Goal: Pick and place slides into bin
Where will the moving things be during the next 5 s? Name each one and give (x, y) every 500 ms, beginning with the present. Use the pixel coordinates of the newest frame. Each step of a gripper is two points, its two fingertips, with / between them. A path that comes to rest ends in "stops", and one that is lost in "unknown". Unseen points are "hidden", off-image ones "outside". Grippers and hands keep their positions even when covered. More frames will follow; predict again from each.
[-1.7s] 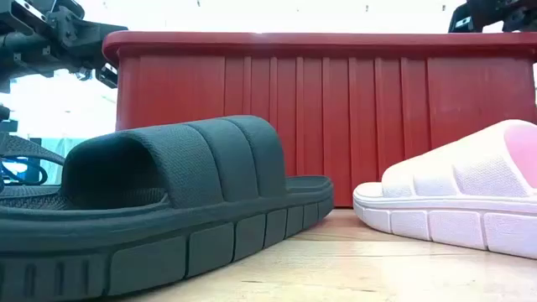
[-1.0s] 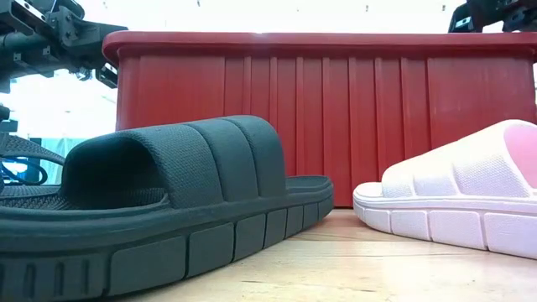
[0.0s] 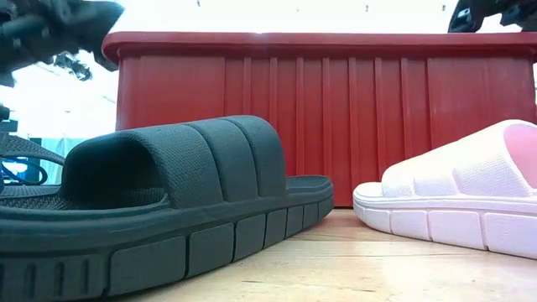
left gripper: (117, 8)/(124, 10) outside outside outside outside outside outside outside (91, 96)/(130, 91) (96, 126)/(132, 121) (101, 160)/(131, 157)

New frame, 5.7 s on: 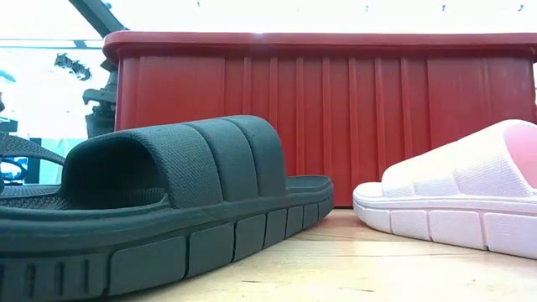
black strap sandal: hidden hidden (94, 122) (122, 23) hidden hidden hidden hidden hidden hidden hidden
left gripper: (102, 178)/(117, 176) (102, 174)/(111, 174) (92, 106)/(98, 105) (122, 2)/(128, 1) (188, 33)/(194, 32) (254, 65)/(260, 63) (262, 81)/(269, 80) (256, 92)/(263, 92) (256, 122)/(263, 122) (251, 141)/(259, 141) (243, 140)/(266, 140)

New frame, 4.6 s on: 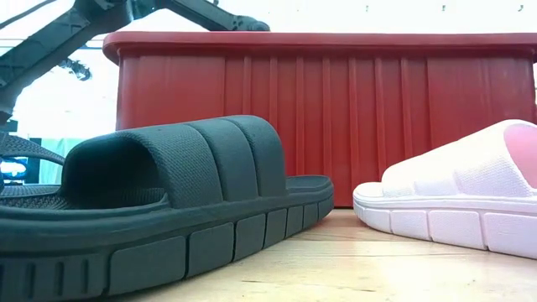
black strap sandal: (25, 174) (25, 174) (25, 174) (25, 174) (25, 174) (25, 174) (25, 174) (25, 174) (25, 174) (24, 152) (17, 38)
left gripper: (250, 144)/(258, 144) (241, 139)/(268, 139) outside outside outside outside outside (0, 131)/(15, 121) (0, 153)/(8, 136) (0, 155)/(0, 143) outside

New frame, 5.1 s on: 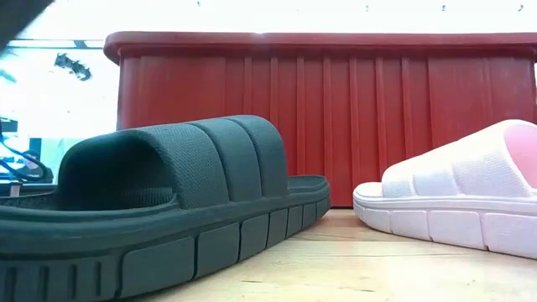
black strap sandal: (15, 15) hidden (252, 23) hidden hidden hidden hidden hidden hidden hidden hidden
left gripper: outside outside (242, 10)/(248, 10) (242, 96)/(248, 96) (236, 133)/(242, 133) (227, 155)/(234, 155) (223, 167)/(231, 167) (226, 168)/(234, 168) (221, 166)/(238, 166) (234, 160)/(255, 160) (252, 152)/(274, 152)

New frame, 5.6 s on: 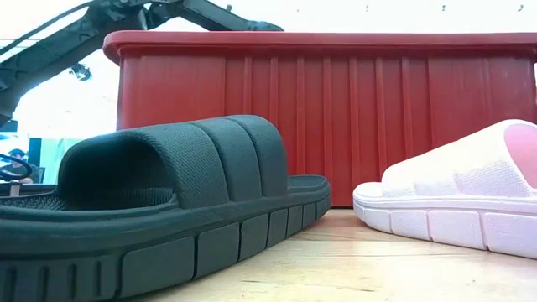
pink slide: (466, 193) (466, 193) (466, 193) (466, 193) (466, 193) (466, 193) (452, 197) (444, 197) (441, 197) (439, 196) (435, 114)
left gripper: (273, 143)/(298, 143) (273, 126)/(300, 126) (263, 98)/(294, 97) (215, 20)/(255, 18) outside outside outside outside outside outside outside
right gripper: outside outside outside outside outside outside (472, 143)/(522, 158) (429, 110)/(462, 125) (410, 116)/(436, 133) (400, 133)/(423, 152) (379, 134)/(386, 148)

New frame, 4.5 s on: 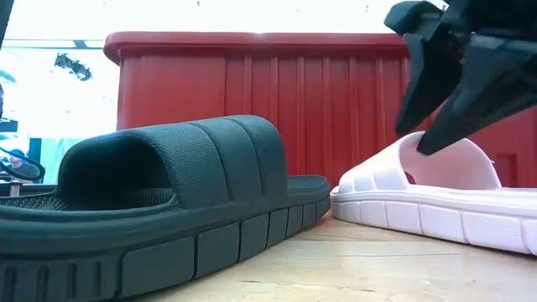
pink slide: (439, 196) (435, 114) (421, 46) hidden (373, 35) hidden hidden hidden hidden hidden hidden
right gripper: (400, 133)/(423, 152) (379, 134)/(386, 148) outside outside (352, 29)/(357, 31) (345, 77)/(351, 79) (336, 128)/(342, 130) (331, 149)/(339, 151) (324, 159)/(342, 160) (320, 143)/(352, 145) (323, 122)/(357, 123)

